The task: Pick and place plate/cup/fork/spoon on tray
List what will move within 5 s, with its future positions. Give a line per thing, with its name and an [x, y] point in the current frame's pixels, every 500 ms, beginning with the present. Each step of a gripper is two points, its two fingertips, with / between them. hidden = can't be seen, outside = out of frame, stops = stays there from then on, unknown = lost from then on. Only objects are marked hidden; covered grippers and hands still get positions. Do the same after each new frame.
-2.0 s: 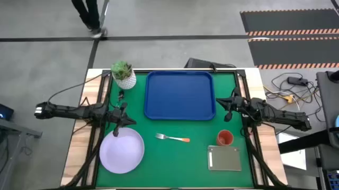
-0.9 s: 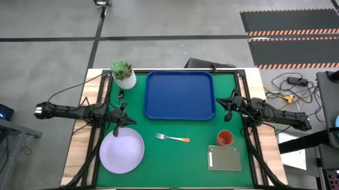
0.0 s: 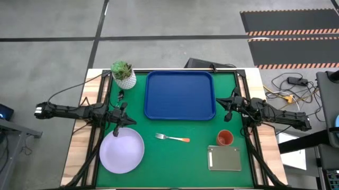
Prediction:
robot's left gripper: [137, 124]/[137, 124] [137, 120]/[137, 120] [125, 111]/[125, 111] [126, 110]/[126, 110] [133, 104]/[133, 104] [134, 113]/[134, 113] [133, 117]/[133, 117] [132, 115]/[132, 115] stops
robot's right gripper: [216, 101]/[217, 101] [217, 100]/[217, 100] [217, 99]/[217, 99] [224, 97]/[224, 97] [216, 101]/[216, 101] [225, 115]/[225, 115] [223, 124]/[223, 124] [221, 126]/[221, 124] [224, 137]/[223, 132] [223, 135]/[222, 130] [222, 136]/[222, 134]

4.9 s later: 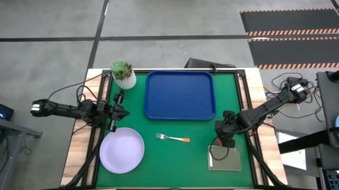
orange cup: [224, 138] [213, 130] [202, 121] [200, 96] [199, 77] stops
robot's left gripper: [132, 113]/[132, 113] [132, 113]/[132, 113] [137, 103]/[137, 103] [138, 103]/[138, 103] [138, 102]/[138, 102] [138, 102]/[138, 102] [138, 102]/[138, 102] [139, 103]/[139, 103] [143, 106]/[143, 106] [150, 113]/[150, 113] [161, 115]/[161, 115]
robot's right gripper: [222, 136]/[222, 133] [221, 134]/[221, 134] [205, 115]/[205, 115] [197, 88]/[197, 88] [200, 70]/[200, 70] [198, 69]/[198, 69] [198, 68]/[200, 67] [198, 70]/[200, 68] [192, 97]/[193, 94] [199, 105]/[198, 103] [215, 102]/[215, 100]

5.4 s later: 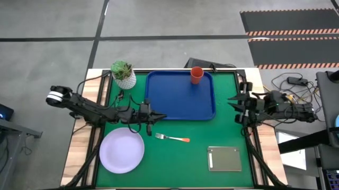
lavender plate: [122, 150] [122, 150] [122, 150] [122, 150] [122, 150] [122, 150] [122, 150] [122, 150] [121, 150] [123, 150] [131, 147]
robot's left gripper: [166, 115]/[166, 115] [173, 129]/[173, 129] [172, 134]/[172, 134] [172, 127]/[172, 127] [151, 150]/[151, 150] [144, 162]/[144, 162] [142, 160]/[142, 161] [138, 158]/[142, 161] [140, 159]/[143, 162] [141, 160]/[141, 160] [145, 160]/[145, 160]

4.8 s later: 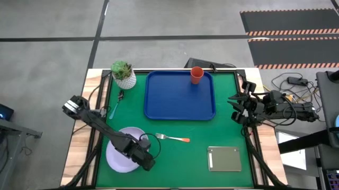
lavender plate: [127, 150] [136, 143] [151, 136] [164, 119] [169, 102] [167, 96] [165, 91] stops
robot's left gripper: [144, 162]/[144, 162] [147, 154]/[147, 154] [153, 151]/[153, 151] [162, 143]/[162, 143] [170, 120]/[170, 120] [172, 113]/[172, 113] [170, 108]/[170, 108] [170, 107]/[170, 107] [168, 107]/[168, 107] [168, 106]/[169, 107] [172, 97]/[173, 99]

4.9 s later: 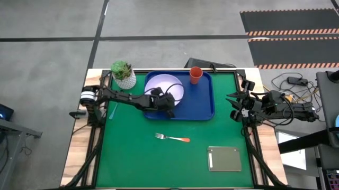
robot's left gripper: [169, 99]/[171, 102] [170, 92]/[171, 92] [164, 94]/[165, 95] [162, 91]/[162, 91] [164, 89]/[164, 89] [167, 99]/[167, 99] [135, 106]/[135, 106] [125, 108]/[125, 109] [121, 109]/[122, 109] [117, 107]/[117, 107] [115, 105]/[116, 105]

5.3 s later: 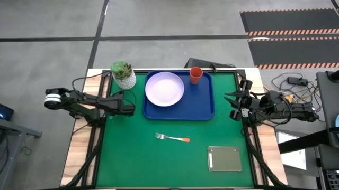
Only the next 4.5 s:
spoon with teal handle: [117, 104] [117, 104] [117, 105] [137, 106] [156, 109] [164, 110] [162, 107] [157, 105] [154, 102] [153, 100]
robot's left gripper: [114, 104]/[117, 106] [116, 103]/[120, 104] [118, 104]/[118, 104] [127, 103]/[127, 103] [163, 111]/[163, 111] [166, 105]/[166, 105] [166, 106]/[166, 106] [157, 101]/[157, 101] [152, 97]/[152, 98] [153, 97]/[153, 97]
robot's right gripper: [224, 98]/[224, 96] [224, 98]/[224, 96] [224, 98]/[224, 96] [224, 98]/[224, 96] [224, 98]/[224, 96] [215, 106]/[215, 104] [206, 110]/[205, 109] [186, 110]/[187, 108] [174, 99]/[175, 96] [162, 96]/[165, 90]

